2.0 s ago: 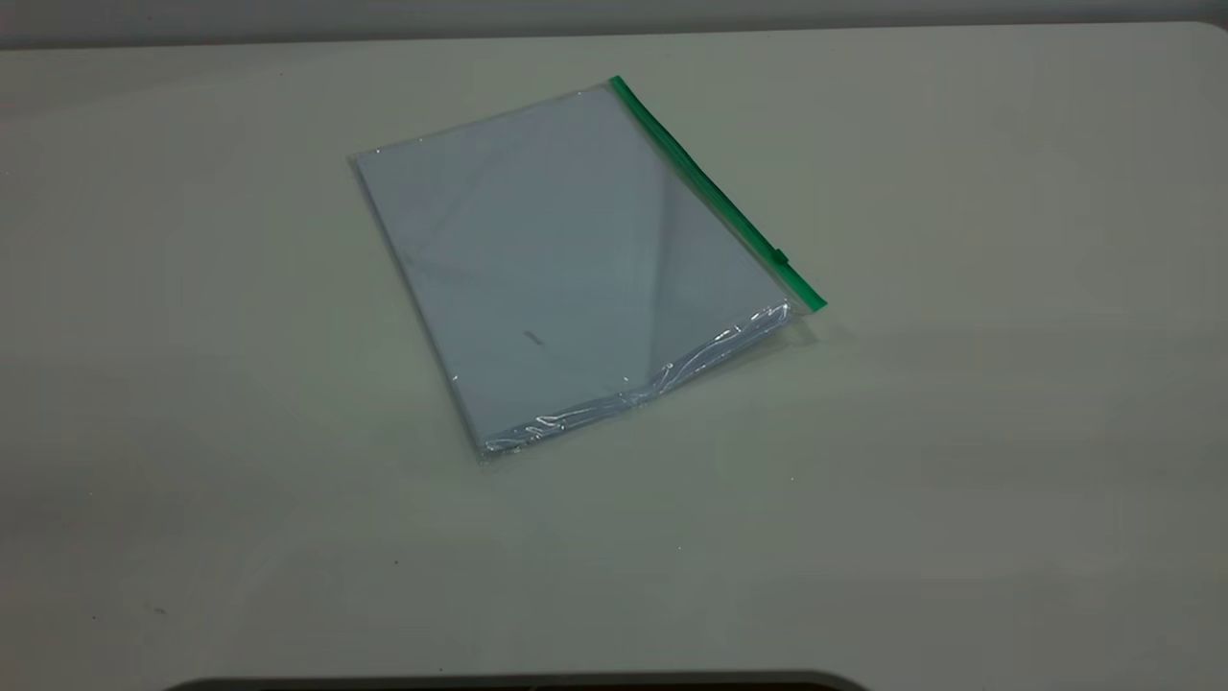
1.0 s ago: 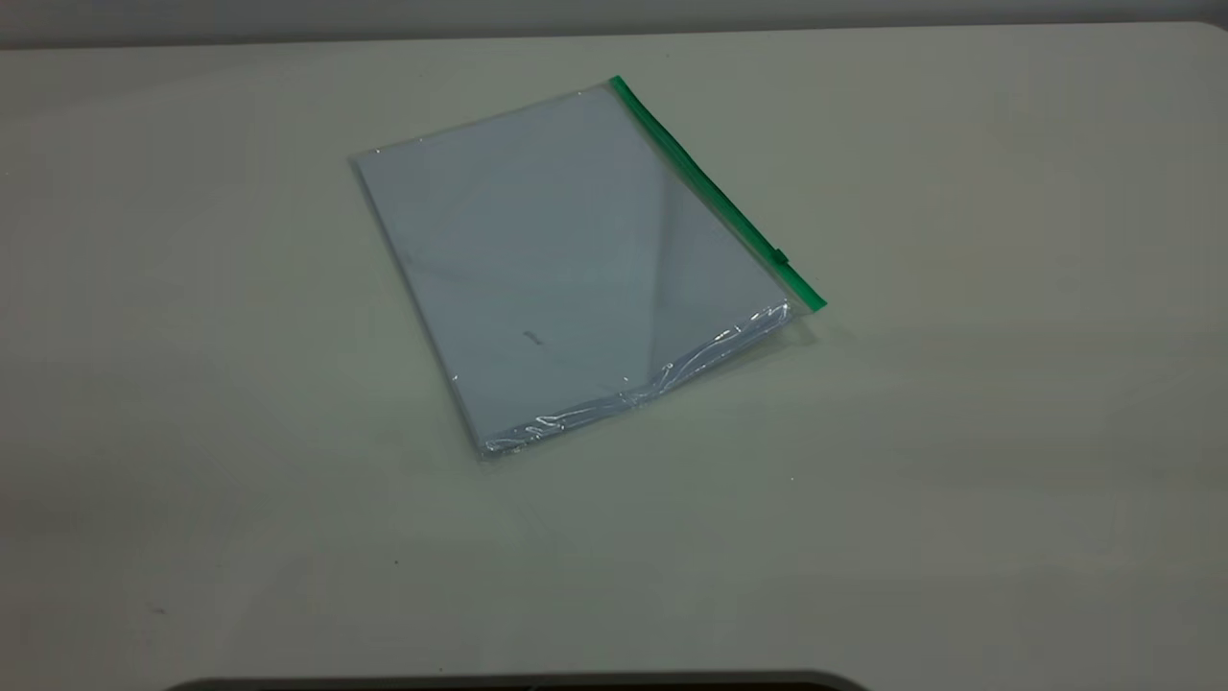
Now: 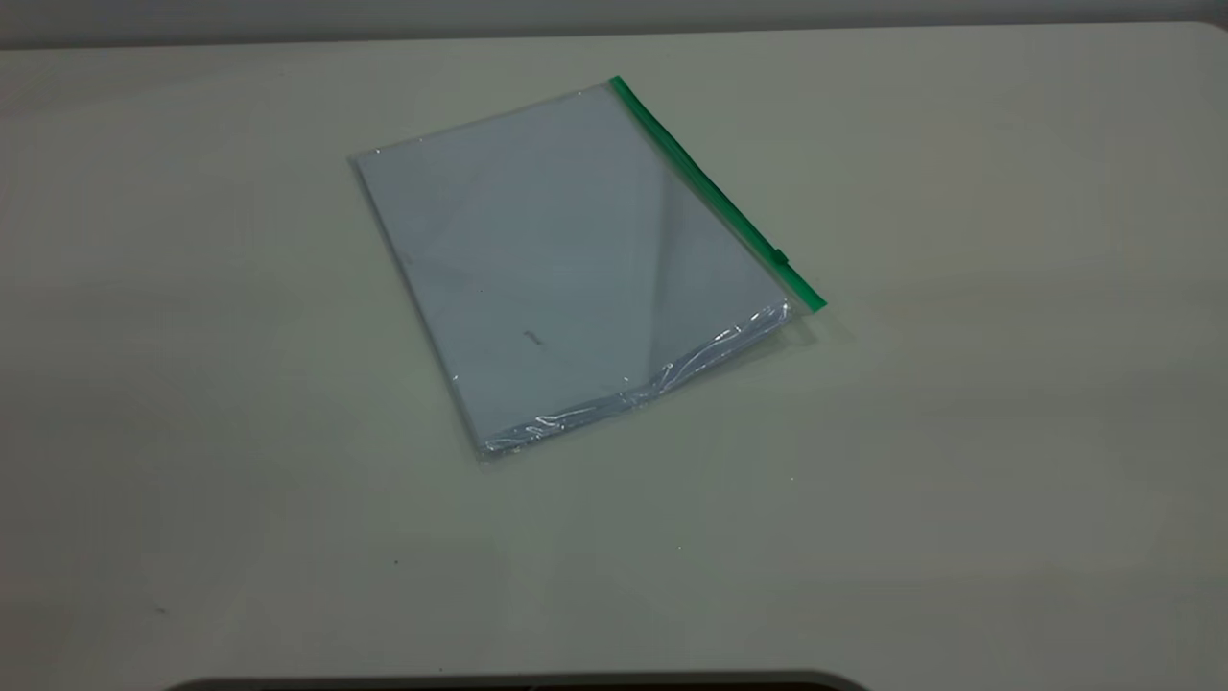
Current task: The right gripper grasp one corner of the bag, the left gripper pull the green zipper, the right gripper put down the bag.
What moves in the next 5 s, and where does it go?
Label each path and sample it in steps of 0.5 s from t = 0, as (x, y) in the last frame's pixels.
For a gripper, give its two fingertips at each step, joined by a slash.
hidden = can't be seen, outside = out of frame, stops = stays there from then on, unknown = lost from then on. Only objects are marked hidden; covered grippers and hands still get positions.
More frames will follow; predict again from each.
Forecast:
clear plastic bag with green zipper: (574, 261) (574, 261) (574, 261) (574, 261) (574, 261) (574, 262) (579, 289) (618, 255) (588, 263) (573, 272) (575, 274)
robot's left gripper: outside outside outside outside outside outside outside outside outside outside/(657, 8) (704, 45)/(717, 59)
robot's right gripper: outside outside (954, 188)/(1017, 211) (823, 278)/(871, 303) (763, 292)/(803, 320) (740, 311)/(760, 323) (764, 334)/(766, 336) (836, 95)/(839, 96) (715, 108)/(717, 109) (721, 111)/(722, 112) (722, 122)/(724, 123)

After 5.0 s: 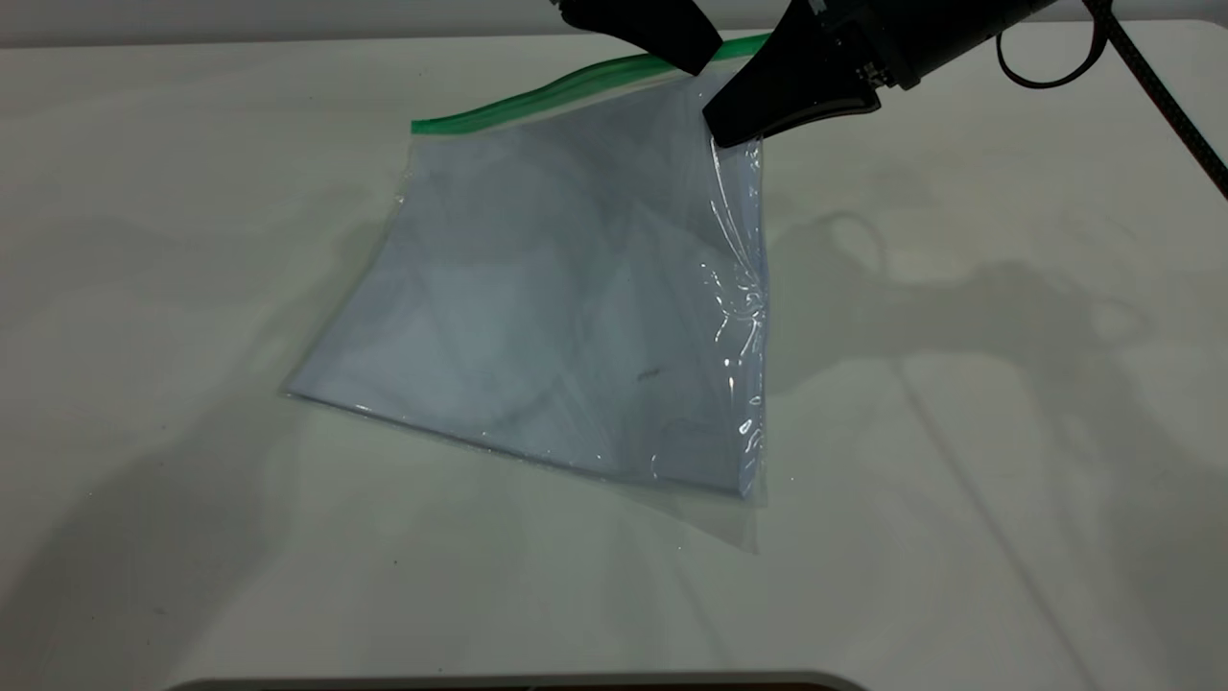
clear plastic bag with green zipper: (576, 274) (577, 267) (626, 246) (629, 242) (625, 242) (622, 246) (622, 246) (622, 245) (638, 238) (648, 236) (649, 237)
robot's left gripper: (704, 45)/(716, 58) (705, 43)/(711, 48) (695, 34)/(702, 40) (711, 5)/(720, 13) outside (735, 10)/(750, 24) (742, 15)/(750, 23) (737, 24)/(740, 27) (713, 19)/(715, 21) (661, 23)/(663, 26) (612, 56)/(614, 58)
robot's right gripper: (722, 122)/(724, 123) (733, 112)/(735, 113) (777, 77)/(779, 78) (778, 73)/(780, 74) (768, 71)/(770, 73) (763, 75)/(764, 77) (762, 75)/(764, 76) (762, 73)/(764, 74) (773, 43)/(775, 45) (769, 16)/(771, 18) (769, 11)/(771, 13)

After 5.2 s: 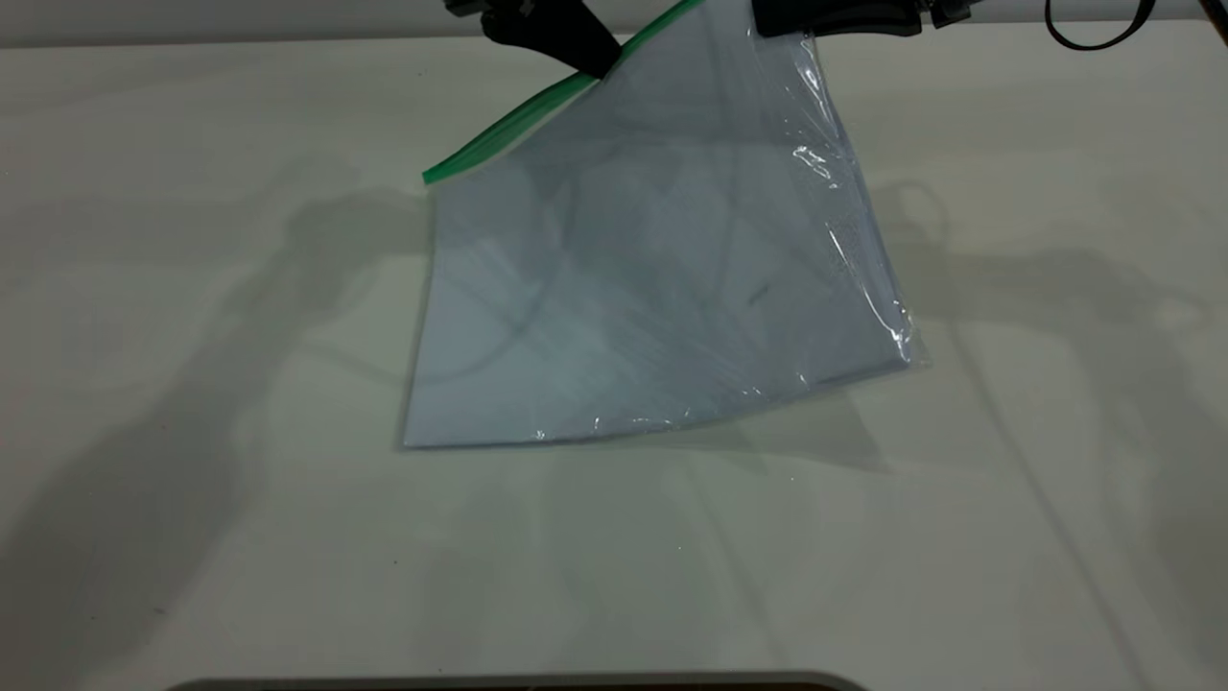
clear plastic bag with green zipper: (649, 238) (650, 239) (650, 239) (651, 237) (652, 261) (588, 344) stops
robot's left gripper: (600, 66)/(602, 68) (532, 97)/(534, 100) (439, 153)/(441, 155) (390, 174)/(392, 177) (367, 127)/(389, 135) outside outside outside outside outside outside
robot's right gripper: (770, 11)/(772, 13) outside/(770, 1) outside outside (771, 57)/(773, 58) (772, 155)/(803, 153) (883, 1)/(932, 20) outside outside outside outside

